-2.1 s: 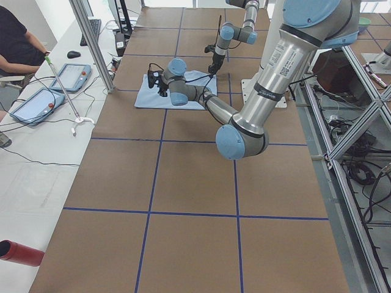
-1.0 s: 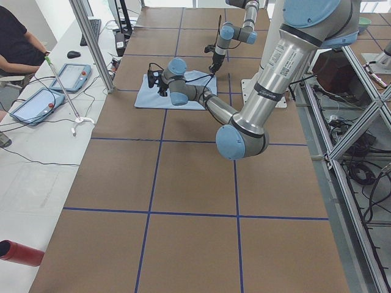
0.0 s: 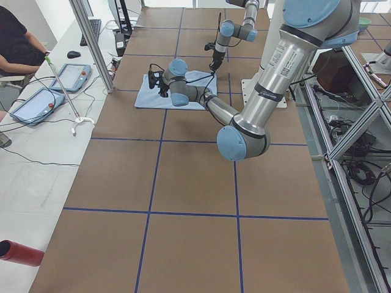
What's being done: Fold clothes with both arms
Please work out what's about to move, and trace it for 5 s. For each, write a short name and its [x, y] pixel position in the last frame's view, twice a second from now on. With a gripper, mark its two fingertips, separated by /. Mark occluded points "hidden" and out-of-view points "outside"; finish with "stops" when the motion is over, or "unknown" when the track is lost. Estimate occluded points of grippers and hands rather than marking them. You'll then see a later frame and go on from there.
light blue shirt: [177, 90] [180, 90] [180, 90] [180, 90] [180, 90] [184, 89] [188, 89] [188, 90] [187, 91] [187, 92] [180, 93]
robot's left gripper: [160, 94]/[160, 88] [173, 96]/[172, 90] [202, 103]/[199, 96] [216, 109]/[213, 103] [221, 109]/[218, 104] [220, 103]/[220, 103] [231, 90]/[231, 90] [228, 77]/[228, 77] [200, 81]/[200, 81] [185, 88]/[185, 88] [158, 104]/[158, 103]
robot's right gripper: [213, 75]/[213, 75] [215, 73]/[215, 73] [215, 73]/[215, 73] [215, 73]/[215, 73] [215, 73]/[215, 73] [216, 73]/[216, 73] [224, 69]/[224, 69] [221, 57]/[221, 57] [195, 60]/[195, 60] [184, 64]/[184, 64] [169, 72]/[170, 72]

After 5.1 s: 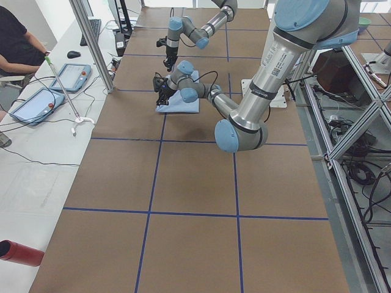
robot's left gripper: [155, 106]/[155, 105] [151, 107]/[151, 96] [146, 119]/[151, 106] [132, 168]/[143, 151] [142, 200]/[151, 179] [158, 207]/[161, 184] [176, 205]/[179, 185] [180, 208]/[184, 188] [175, 212]/[182, 192] [173, 207]/[180, 187] [174, 207]/[181, 187]
robot's right gripper: [167, 73]/[168, 72] [158, 63]/[163, 59] [163, 43]/[167, 39] [173, 17]/[174, 12] [190, 11]/[190, 6] [195, 12]/[195, 7] stops

